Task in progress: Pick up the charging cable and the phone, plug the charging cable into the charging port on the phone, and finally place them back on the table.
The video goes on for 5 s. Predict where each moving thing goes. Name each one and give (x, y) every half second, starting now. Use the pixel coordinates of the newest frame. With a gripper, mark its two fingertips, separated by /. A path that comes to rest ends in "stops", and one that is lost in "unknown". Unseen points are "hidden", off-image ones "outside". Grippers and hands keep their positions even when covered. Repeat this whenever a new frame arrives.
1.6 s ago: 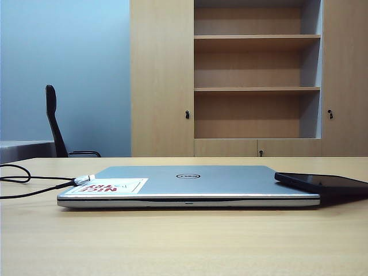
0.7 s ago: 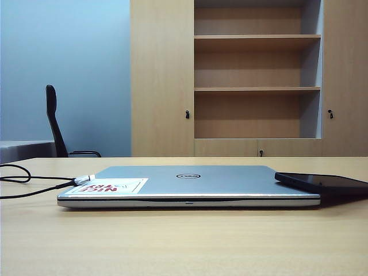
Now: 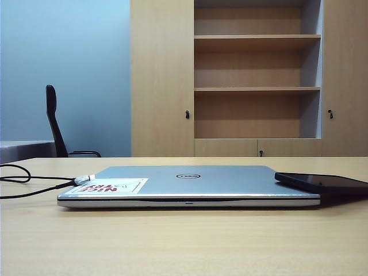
robot's left gripper: outside (36, 29)/(39, 29) (46, 79)/(48, 79) (34, 135)/(47, 142) (41, 142)/(54, 154) (45, 159)/(58, 172) (50, 171)/(62, 185) (54, 175)/(66, 188) (56, 184)/(68, 197) (58, 180)/(70, 194) (60, 183)/(72, 196)

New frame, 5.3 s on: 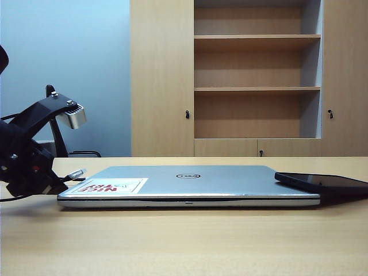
black charging cable with silver plug: (35, 185) (31, 167) (29, 149) (35, 151) (38, 154) stops
black smartphone: (323, 183) (323, 183) (323, 183) (323, 183) (323, 183) (323, 183) (323, 183) (323, 183) (323, 183) (321, 180) (317, 177)
robot's left gripper: (66, 188)/(68, 190) (69, 159)/(72, 159) (62, 112)/(65, 112) (96, 109)/(99, 109) (89, 138)/(92, 138) stops
robot's right gripper: outside outside (332, 3)/(333, 4) (327, 54)/(328, 55) (350, 127)/(351, 129) (345, 138)/outside (345, 157)/outside (331, 164)/outside (323, 164)/(357, 208) (316, 159)/(347, 202) (318, 162)/(345, 199)

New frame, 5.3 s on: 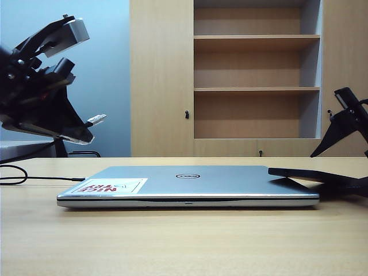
black charging cable with silver plug: (38, 155) (38, 155) (38, 155) (38, 155) (37, 159) (37, 163) (37, 164) (37, 164) (37, 164) (46, 172) (65, 186)
black smartphone: (315, 176) (311, 172) (310, 167) (318, 155) (339, 150) (351, 164) (349, 184) (350, 189) (348, 179) (308, 139) (247, 97)
robot's left gripper: (89, 138)/(92, 138) (89, 138)/(92, 138) (89, 138)/(92, 138) (89, 138)/(92, 138) (85, 145)/(88, 145) (78, 159)/(81, 159) (78, 158)/(81, 158) (79, 158)/(82, 158) (79, 158)/(82, 158) (87, 158)/(90, 158) (132, 186)/(136, 185)
robot's right gripper: (320, 164)/(344, 197) (324, 167)/(343, 194) (331, 174)/(335, 180) (335, 155)/(339, 160) outside outside outside outside outside (297, 122)/(303, 124) (232, 98)/(235, 102)

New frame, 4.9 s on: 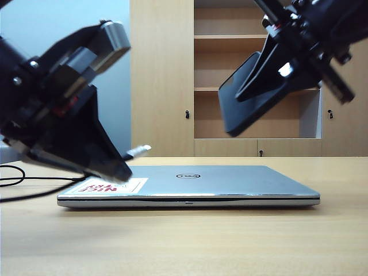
black charging cable with silver plug: (60, 183) (74, 187) (76, 184) (77, 183) (77, 183) (76, 186) (78, 188) (90, 192) (118, 202) (152, 216) (160, 223)
black smartphone: (253, 94) (224, 115) (212, 126) (211, 127) (206, 124) (198, 124) (198, 127) (207, 133) (260, 133) (327, 137) (335, 158)
robot's left gripper: (126, 178)/(130, 177) (163, 171)/(167, 168) (167, 168)/(171, 165) (170, 161)/(175, 157) (170, 161)/(175, 157) (169, 166)/(173, 162) (164, 166)/(182, 151) (161, 165)/(178, 152) (169, 107)/(172, 104) (121, 100)/(123, 98) (121, 101)/(123, 100)
robot's right gripper: (239, 99)/(243, 102) (220, 119)/(222, 123) (190, 130)/(192, 135) (195, 129)/(197, 134) (191, 128)/(193, 133) (180, 129)/(182, 133) (177, 130)/(179, 135) (203, 131)/(205, 136) (233, 130)/(235, 134) (331, 138)/(334, 141) (332, 166)/(336, 169)

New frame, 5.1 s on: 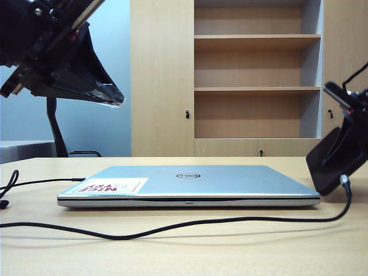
black smartphone: (336, 161) (338, 171) (340, 180) (341, 190) stops
robot's left gripper: (121, 101)/(123, 100) (121, 101)/(123, 100) (121, 101)/(123, 100) (112, 87)/(115, 85) (98, 98)/(101, 96) (90, 105)/(93, 103) (91, 113)/(93, 111) (89, 135)/(91, 134) (93, 125)/(96, 123) (41, 71)/(44, 69) outside
robot's right gripper: (332, 169)/(336, 172) (333, 176)/(347, 186) (351, 160)/outside (360, 111)/(361, 111) (364, 56)/(366, 56) outside outside outside stops

